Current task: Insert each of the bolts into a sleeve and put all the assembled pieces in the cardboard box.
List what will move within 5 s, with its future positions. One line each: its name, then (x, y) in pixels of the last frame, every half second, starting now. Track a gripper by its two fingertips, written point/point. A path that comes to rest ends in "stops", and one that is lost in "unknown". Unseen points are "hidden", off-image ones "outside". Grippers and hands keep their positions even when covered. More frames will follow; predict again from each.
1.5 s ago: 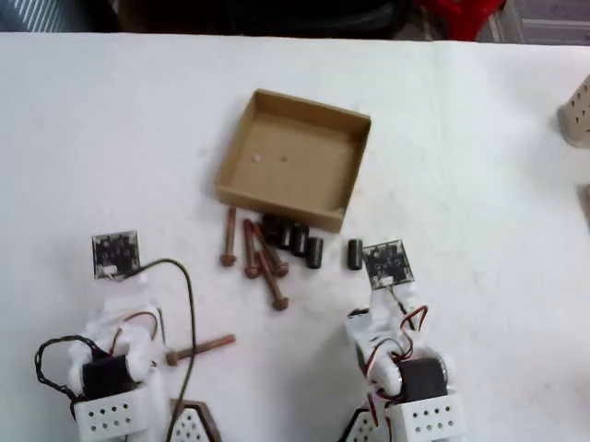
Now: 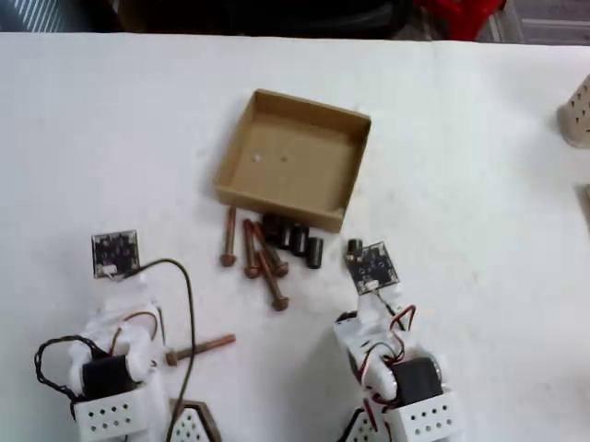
rusty bolt: (200, 350) (200, 350) (200, 350) (200, 350) (200, 350) hidden hidden hidden (206, 251) stops
left gripper: (120, 300)/(131, 299) (94, 298)/(105, 295) (67, 296)/(79, 291) (54, 257)/(66, 252) (50, 243)/(62, 238) (49, 246)/(61, 241) (49, 246)/(61, 241) (49, 246)/(61, 241) (50, 247)/(62, 242) (58, 251)/(70, 247) (70, 255)/(82, 251)
right gripper: (344, 315)/(355, 311) (326, 300)/(337, 296) (308, 285)/(319, 281) (261, 313)/(271, 296) (225, 339)/(235, 314) (199, 360)/(204, 335) (191, 347)/(193, 336) (190, 300)/(196, 290) (197, 256)/(210, 247) (254, 209)/(271, 202) (331, 226)/(355, 221)

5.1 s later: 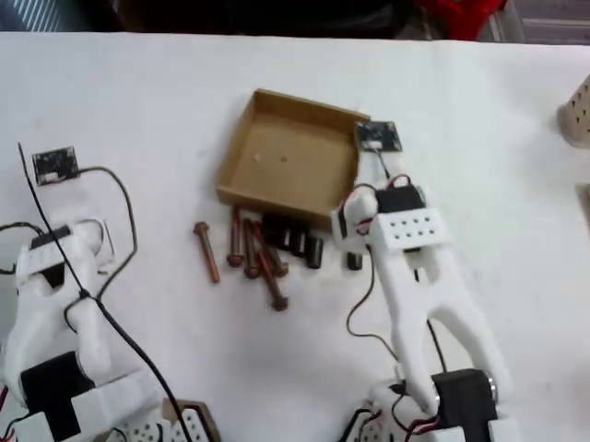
left gripper: (73, 256)/(85, 252) (73, 256)/(85, 252) (73, 256)/(85, 252) (73, 256)/(85, 252) (73, 256)/(85, 252) (73, 256)/(85, 252) (90, 257)/(102, 255) (144, 241)/(163, 242) (172, 234)/(200, 236) (183, 229)/(211, 233) (194, 230)/(223, 236)
right gripper: (347, 232)/(372, 228) (345, 238)/(371, 235) (344, 244)/(369, 241) (343, 250)/(367, 247) (345, 251)/(365, 249) (347, 252)/(362, 250) (352, 245)/(368, 243) stops

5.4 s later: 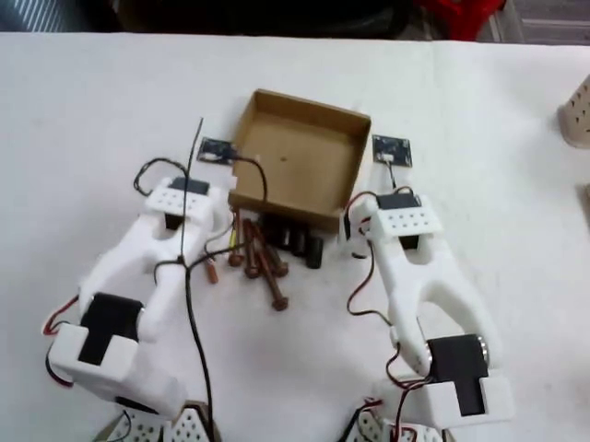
rusty bolt: (206, 251) (206, 251) (206, 251) (203, 246) (188, 231) hidden hidden hidden hidden hidden hidden
black sleeve: (360, 245) (360, 245) (360, 245) (360, 245) (360, 245) (351, 244) hidden (281, 197) (262, 198) (269, 219) (274, 226)
left gripper: (196, 239)/(225, 246) (196, 236)/(221, 241) (198, 233)/(213, 235) (197, 228)/(208, 230) (185, 211)/(196, 213) (182, 190)/(193, 192) (176, 180)/(187, 181) (176, 179)/(187, 181) (173, 178)/(184, 180) (171, 178)/(182, 180) (176, 167)/(187, 169)
right gripper: (353, 243)/(369, 241) (353, 243)/(369, 241) (353, 243)/(369, 241) (353, 243)/(369, 241) (353, 243)/(369, 241) (344, 242)/(360, 239) (313, 226)/(328, 221) (274, 202)/(289, 198) (254, 202)/(270, 196) (259, 222)/(277, 217) (264, 230)/(284, 224)

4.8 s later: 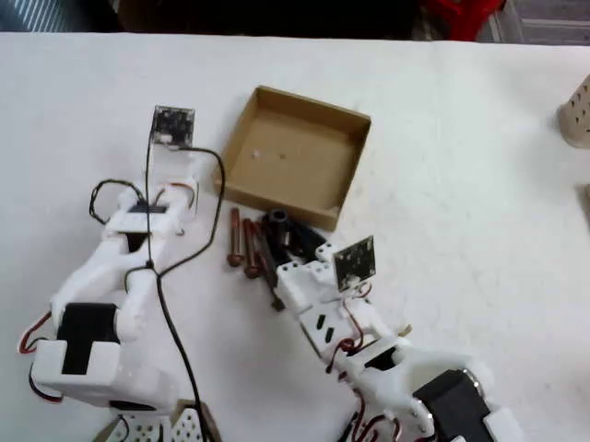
rusty bolt: hidden hidden hidden (220, 153) (219, 159) (222, 161) (235, 161) (248, 164) (257, 172) (258, 178) (257, 181)
black sleeve: (278, 221) (268, 233) (268, 233) (268, 233) (268, 233) (268, 233) (268, 233) (268, 233) (268, 233) hidden hidden
left gripper: (171, 178)/(182, 180) (183, 151)/(195, 153) (203, 145)/(215, 148) (214, 146)/(226, 149) (211, 154)/(225, 157) (215, 156)/(229, 159) (228, 155)/(242, 158) (242, 158)/(256, 161) (251, 166)/(265, 169) (252, 172)/(266, 175) (251, 176)/(265, 179)
right gripper: (267, 225)/(288, 219) (259, 238)/(277, 232) (259, 238)/(277, 232) (259, 238)/(277, 232) (259, 238)/(277, 232) (259, 238)/(277, 232) (259, 238)/(277, 232) (259, 238)/(277, 232) (256, 239)/(274, 233) (253, 242)/(269, 235) (253, 242)/(269, 235)

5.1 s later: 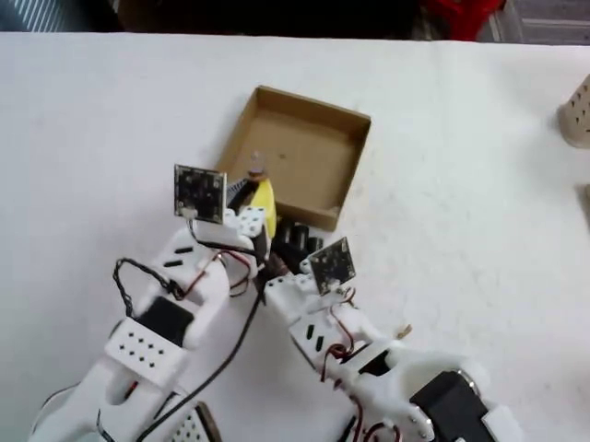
rusty bolt: (256, 181) (255, 188) (265, 191) (259, 188) (251, 178) (242, 158) (235, 145) (229, 134) (229, 133) (229, 134) (230, 143)
left gripper: (251, 177)/(265, 180) (250, 182)/(263, 185) (261, 184)/(274, 188) (255, 183)/(268, 186) (246, 174)/(260, 177) (236, 152)/(251, 155) (229, 136)/(243, 139) (222, 122)/(236, 125) (222, 122)/(236, 125) (222, 123)/(236, 126) (224, 131)/(238, 134)
right gripper: (253, 242)/(269, 235) (252, 246)/(266, 237) (252, 246)/(266, 237) (252, 246)/(266, 237) (265, 238)/(283, 231) (248, 221)/(265, 214) (236, 210)/(253, 203) (228, 202)/(243, 193) (228, 189)/(243, 181) (227, 180)/(243, 171) (226, 185)/(242, 177)

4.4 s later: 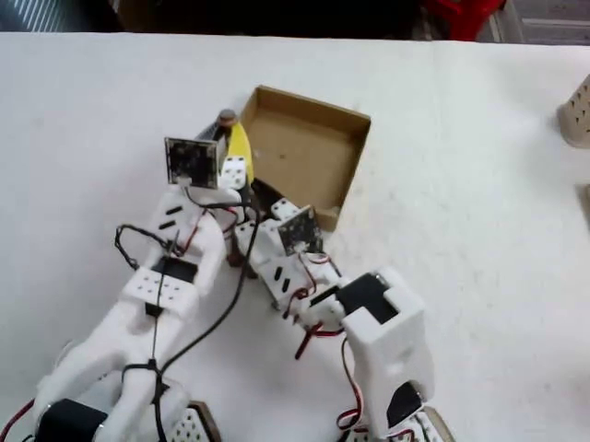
rusty bolt: (229, 133) (230, 141) (231, 150) (232, 158) (231, 155) (228, 148) (230, 150) (232, 153) (233, 157) (235, 161) (237, 160)
left gripper: (221, 122)/(236, 124) (223, 129)/(238, 132) (226, 137)/(239, 140) (228, 145)/(241, 147) (225, 142)/(238, 144) (223, 135)/(236, 137) (224, 137)/(238, 139) (227, 141)/(240, 143) (229, 144)/(243, 147) (230, 147)/(244, 149) (233, 146)/(248, 148)
right gripper: (228, 179)/(243, 170) (226, 184)/(242, 176) (225, 190)/(241, 181) (224, 195)/(240, 186) (226, 193)/(241, 184) (225, 193)/(241, 184) (225, 193)/(241, 184) (226, 192)/(241, 182) (227, 190)/(242, 180) (228, 188)/(242, 178) (230, 181)/(246, 172)

